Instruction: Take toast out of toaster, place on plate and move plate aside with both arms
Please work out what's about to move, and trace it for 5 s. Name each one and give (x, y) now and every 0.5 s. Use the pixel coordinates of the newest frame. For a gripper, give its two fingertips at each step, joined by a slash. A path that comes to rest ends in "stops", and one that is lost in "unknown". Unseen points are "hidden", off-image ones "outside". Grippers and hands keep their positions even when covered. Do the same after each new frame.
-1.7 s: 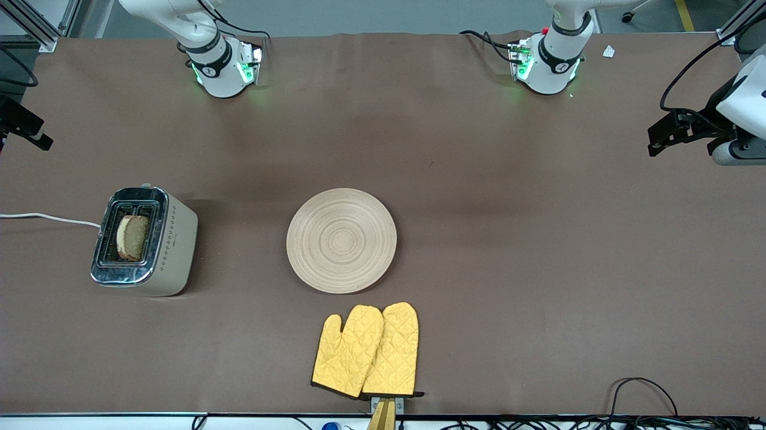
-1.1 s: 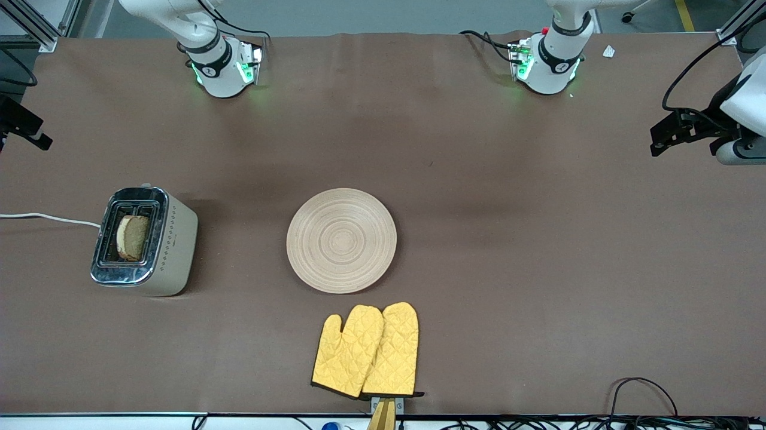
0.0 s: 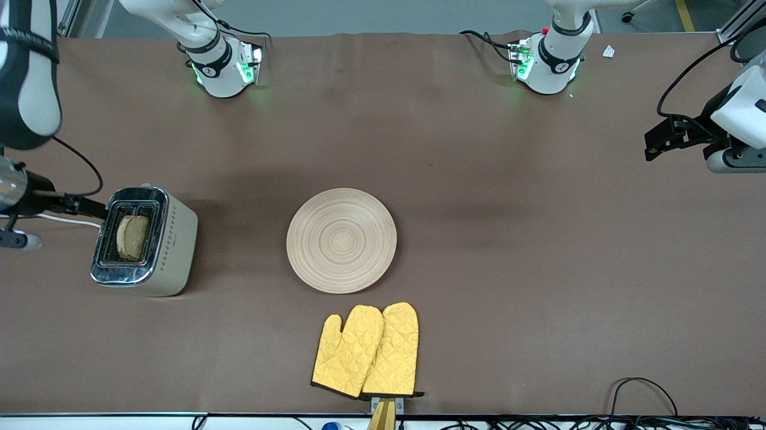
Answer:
slice of toast: (134, 238) (134, 238) (134, 237) (134, 237) (125, 218) (178, 218) (245, 229) (308, 240) (334, 246) stops
robot's left gripper: (648, 157)/(702, 156) (643, 161)/(694, 162) (634, 170)/(684, 171) (625, 186)/(673, 188) (591, 215)/(632, 218) (549, 233)/(580, 235) (518, 252)/(541, 253) (481, 255)/(504, 258) (462, 259)/(484, 264) (423, 257)/(438, 264) (399, 252)/(411, 259)
robot's right gripper: (61, 207)/(102, 213) (90, 234)/(128, 240) (104, 239)/(128, 243) (124, 238)/(129, 238) (101, 218)/(105, 218) (153, 205)/(156, 205) (282, 231)/(285, 230) (336, 243)/(339, 243) (280, 255)/(301, 259) (174, 260)/(207, 260) (73, 227)/(114, 223)

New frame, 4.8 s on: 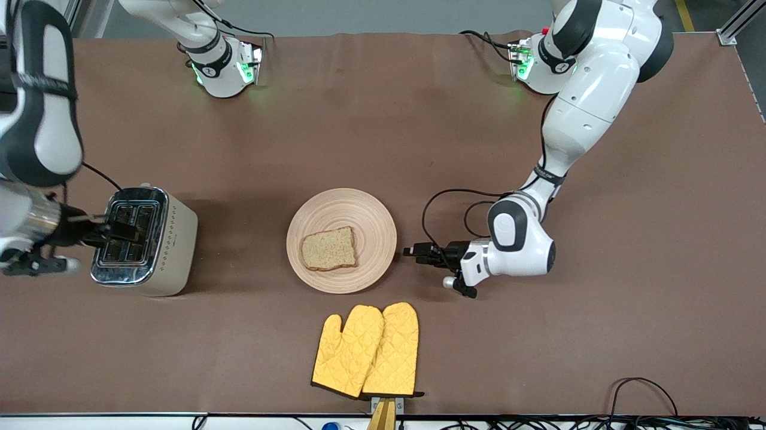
slice of toast: (329, 248) (328, 248) (327, 247) (327, 252) (348, 277) (405, 296) (460, 288) (517, 275) (536, 262) (539, 252) (539, 254)
round wooden plate: (341, 240) (340, 240) (339, 239) (340, 244) (361, 268) (418, 285) (474, 278) (530, 267) (550, 254) (552, 245) (552, 248)
robot's left gripper: (402, 252)/(414, 259) (396, 250)/(404, 255) (382, 240)/(388, 244) (382, 241)/(384, 242) (404, 263)/(406, 264) (471, 282)/(472, 283) (530, 275)/(530, 275) (582, 264)/(582, 265) (597, 253)/(598, 254) (597, 244)/(598, 246) (611, 257)/(622, 264)
robot's right gripper: (101, 242)/(137, 239) (32, 185)/(79, 180) (27, 146)/(78, 142) (21, 139)/(71, 137) (23, 144)/(72, 144) (15, 149)/(66, 150) (7, 172)/(58, 174) (3, 171)/(54, 173) (14, 165)/(65, 167) stops

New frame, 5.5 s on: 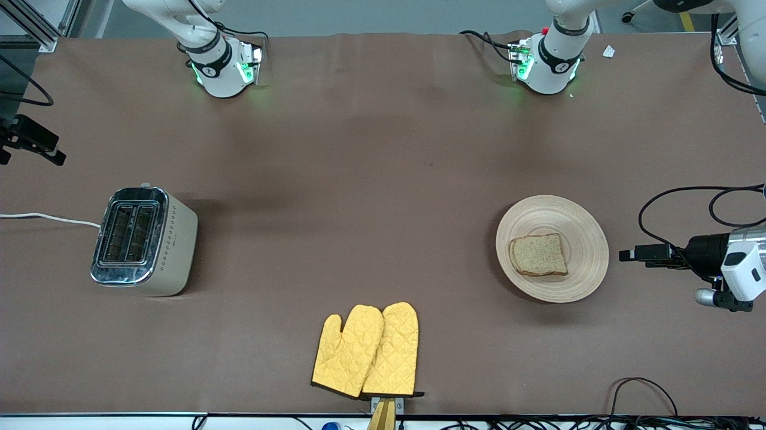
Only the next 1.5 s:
robot's left gripper: (621, 257)/(644, 263) (621, 242)/(657, 246) (631, 204)/(681, 211) (633, 141)/(686, 146)

